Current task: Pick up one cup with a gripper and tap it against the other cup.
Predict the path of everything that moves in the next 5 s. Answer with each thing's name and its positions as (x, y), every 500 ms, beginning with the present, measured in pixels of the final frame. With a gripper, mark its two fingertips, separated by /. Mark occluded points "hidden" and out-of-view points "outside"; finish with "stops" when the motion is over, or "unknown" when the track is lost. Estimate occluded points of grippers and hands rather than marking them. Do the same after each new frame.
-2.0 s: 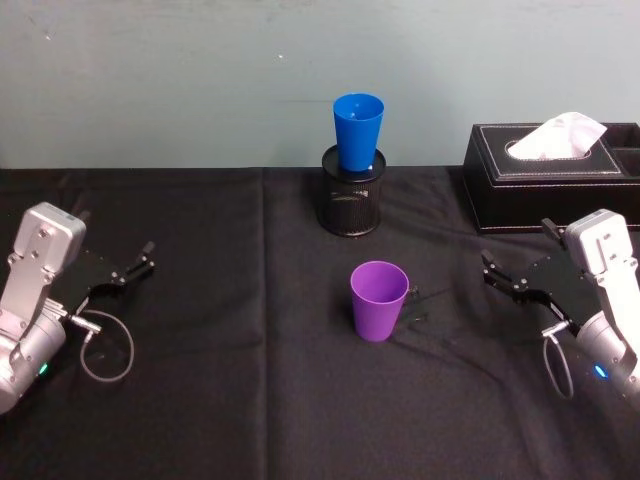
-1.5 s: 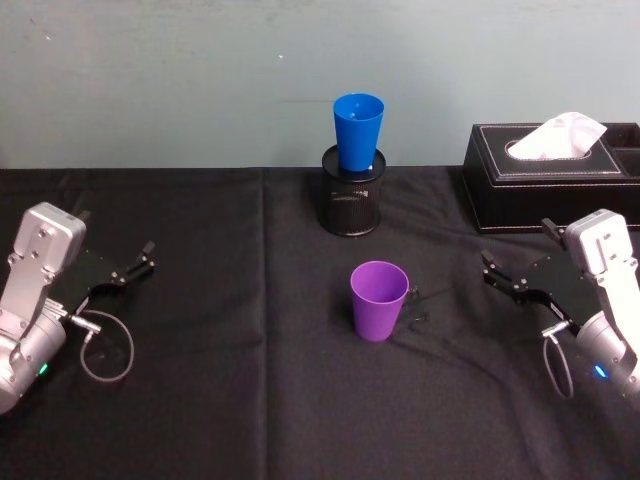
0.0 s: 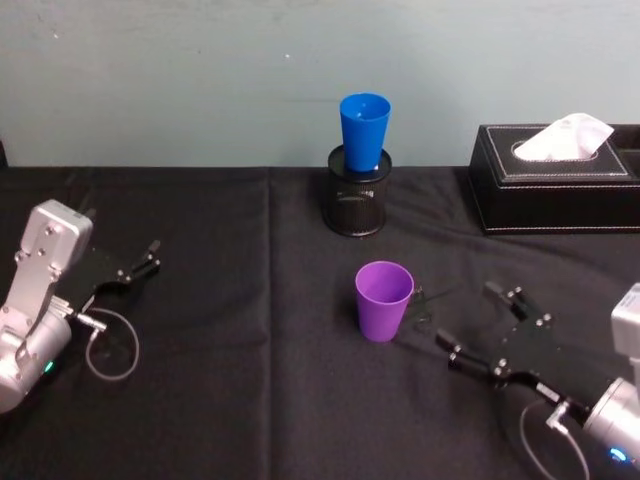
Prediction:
purple plastic cup: (383, 299) (382, 298) (380, 298) (379, 297) (379, 297) (378, 298) (378, 293) (381, 262) (382, 218) (379, 202) (378, 198)
robot's right gripper: (435, 333)/(480, 287) (395, 334)/(436, 292) (371, 314)/(412, 276) (358, 302)/(397, 265) (346, 301)/(386, 265) (346, 301)/(383, 266) (349, 296)/(379, 268) (354, 254)/(385, 227) (353, 205)/(384, 181) (348, 189)/(380, 164) (349, 189)/(380, 164)

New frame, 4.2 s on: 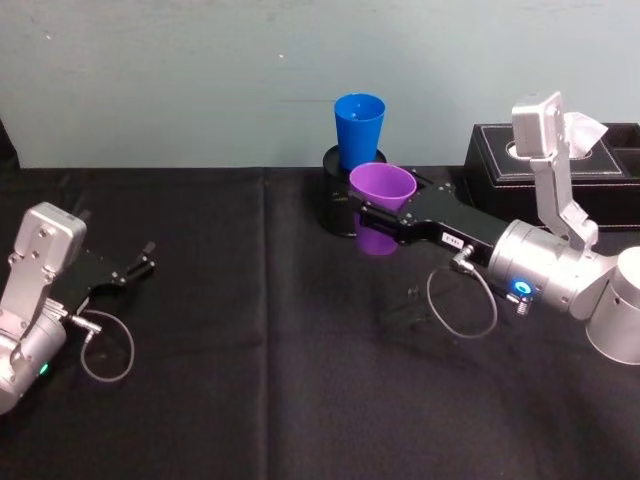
purple plastic cup: (381, 207) (378, 198) (378, 198) (378, 199) (378, 199) (378, 199) (378, 199) (378, 200) (377, 199) (371, 177) (366, 158)
robot's right gripper: (351, 197)/(383, 173) (348, 188)/(380, 163) (349, 190)/(380, 165) (349, 190)/(381, 165) (349, 190)/(380, 165) (349, 190)/(381, 165) (349, 190)/(380, 165) (348, 191)/(380, 166) (349, 187)/(382, 166) (344, 162)/(377, 143) (340, 145)/(373, 128)

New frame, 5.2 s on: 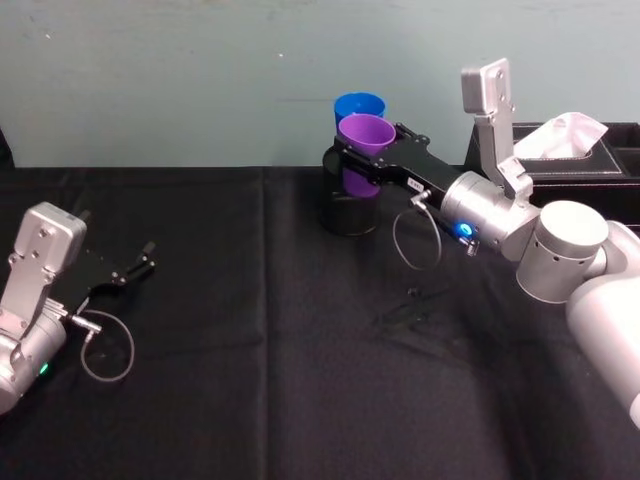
purple plastic cup: (365, 154) (361, 145) (361, 138) stops
robot's right gripper: (338, 141)/(372, 124) (335, 134)/(368, 118) (336, 123)/(369, 107) stops

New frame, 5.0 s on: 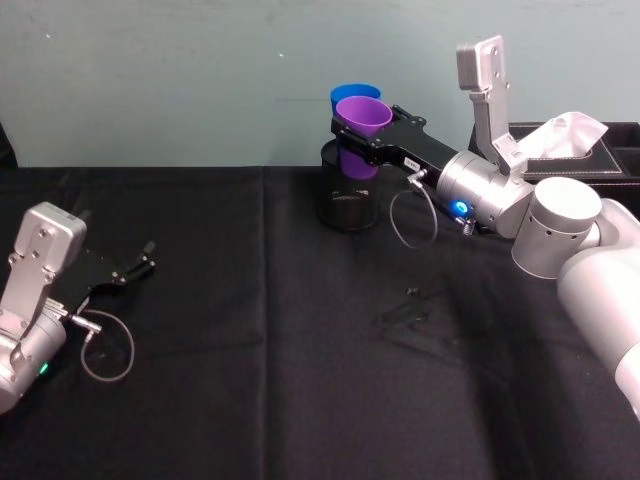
purple plastic cup: (362, 136) (362, 136) (359, 148) (356, 172) (365, 221) (375, 263) (380, 279) (381, 283) (382, 286) stops
robot's right gripper: (336, 123)/(369, 107) (336, 123)/(369, 107) (332, 133)/(364, 115) (327, 164)/(359, 141) (338, 218)/(370, 188) (347, 264)/(378, 235) (354, 276)/(386, 250) (356, 278)/(387, 252) (355, 280)/(386, 256) (355, 283)/(386, 258) (351, 287)/(391, 256)

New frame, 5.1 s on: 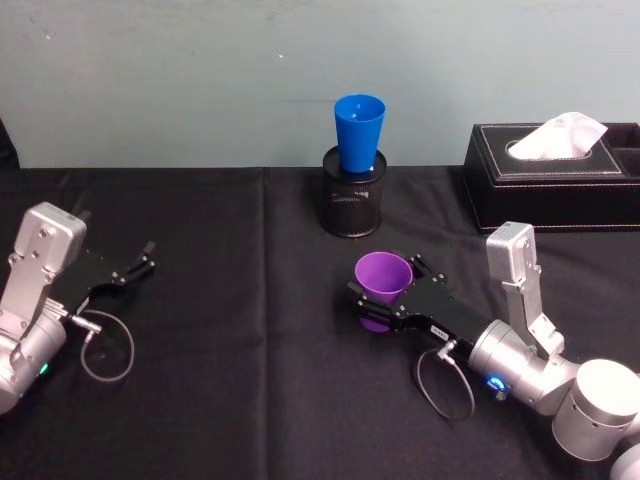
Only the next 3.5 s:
robot's right gripper: (350, 288)/(392, 255) (350, 288)/(392, 255) (353, 269)/(396, 234) (413, 204)/(471, 188) (442, 223)/(505, 212) stops

